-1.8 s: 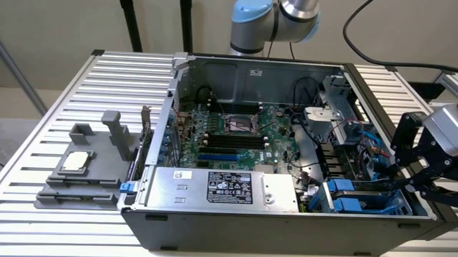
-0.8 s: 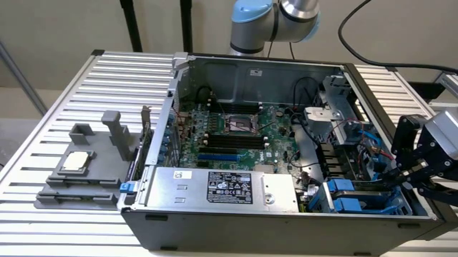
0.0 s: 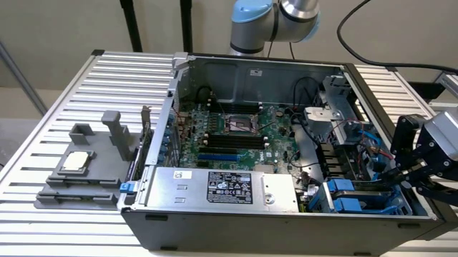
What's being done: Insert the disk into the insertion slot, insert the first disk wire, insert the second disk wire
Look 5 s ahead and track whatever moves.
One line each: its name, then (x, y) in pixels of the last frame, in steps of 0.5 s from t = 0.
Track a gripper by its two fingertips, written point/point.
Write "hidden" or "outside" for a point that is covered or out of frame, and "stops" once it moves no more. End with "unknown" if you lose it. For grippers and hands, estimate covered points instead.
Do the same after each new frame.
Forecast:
multicolored disk power cable with black connector: (384, 163) (381, 162) (375, 161) (371, 162) stops
gripper: (387, 178)/(390, 182) (383, 176)/(386, 180) (374, 175)/(377, 179) (370, 175)/(373, 179) (372, 175)/(374, 179) (373, 176)/(375, 180) (373, 179)/(375, 183) (374, 180)/(376, 184) (373, 180)/(375, 184) (371, 178)/(372, 182) (370, 177)/(372, 181)

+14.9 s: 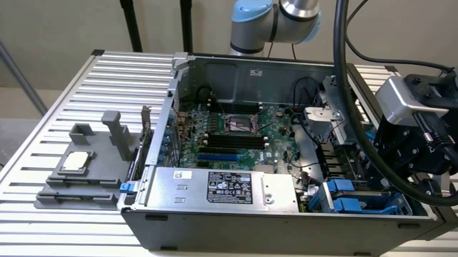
gripper: (371, 174)/(374, 183) (371, 171)/(375, 181) (376, 163)/(379, 173) (374, 156)/(378, 166) (372, 152)/(376, 161) (374, 153)/(379, 163) (373, 153)/(379, 166) stops

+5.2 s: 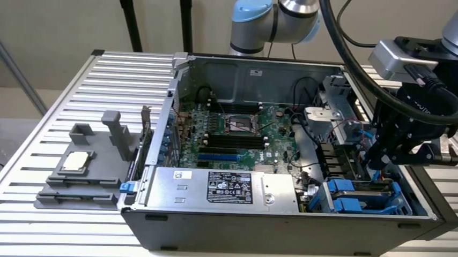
gripper: (371, 155)/(376, 167) (372, 158)/(376, 166) (373, 160)/(375, 164) (371, 162)/(373, 166) (370, 166)/(372, 170) (370, 169)/(372, 173) (369, 172)/(371, 176) (368, 175)/(369, 179) stops

